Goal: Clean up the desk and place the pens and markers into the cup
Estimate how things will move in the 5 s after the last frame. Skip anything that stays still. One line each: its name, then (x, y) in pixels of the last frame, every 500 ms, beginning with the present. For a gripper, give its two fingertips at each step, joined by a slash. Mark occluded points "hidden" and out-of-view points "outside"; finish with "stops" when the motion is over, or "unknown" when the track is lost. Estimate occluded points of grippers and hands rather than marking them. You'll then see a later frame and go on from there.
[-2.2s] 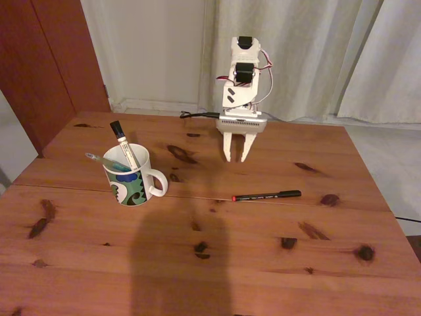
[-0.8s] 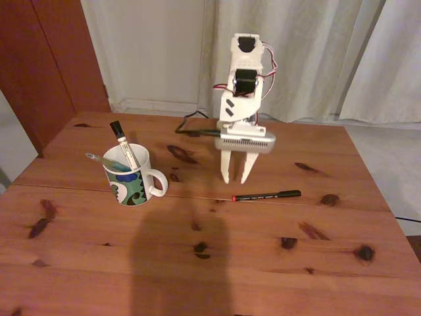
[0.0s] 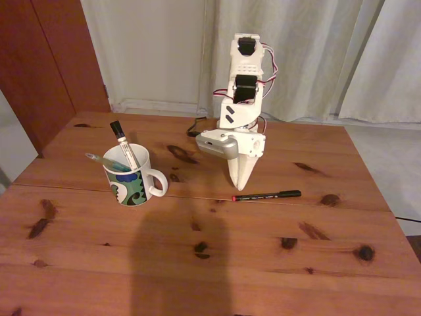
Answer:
gripper: (240, 191)/(239, 190) (227, 185)/(226, 185) (212, 190)/(212, 190) (275, 194)/(274, 194) (271, 197)/(262, 193) (258, 196)/(250, 190) (253, 203)/(246, 198) (253, 203)/(247, 197) (251, 208)/(246, 201) (251, 208)/(249, 206) (252, 210)/(251, 209)

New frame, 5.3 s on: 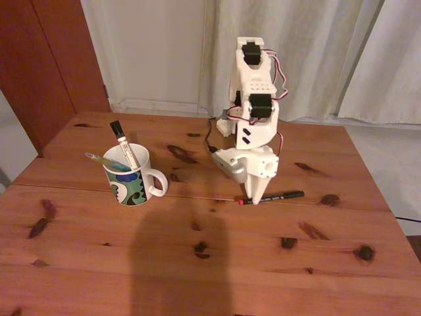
black pen with red end: (272, 198) (232, 171) (191, 151) (146, 117) (117, 110) (103, 109) (107, 115) (110, 121) (113, 130) (117, 144) (120, 155)
gripper: (253, 203)/(252, 202) (215, 174)/(213, 174) (176, 149)/(175, 148) (129, 104)/(128, 103) (93, 96)/(93, 96) (84, 89)/(84, 88) (90, 100)/(89, 99) (91, 101)/(91, 101) (95, 110)/(95, 109) (98, 115)/(97, 112) (138, 118)/(138, 118)

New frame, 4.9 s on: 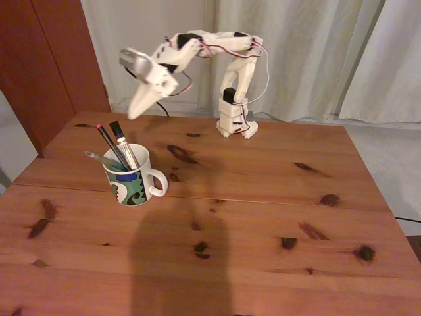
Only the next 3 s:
gripper: (129, 118)/(129, 118) (197, 136)/(197, 136) (241, 156)/(240, 156) (246, 159)/(246, 159) stops

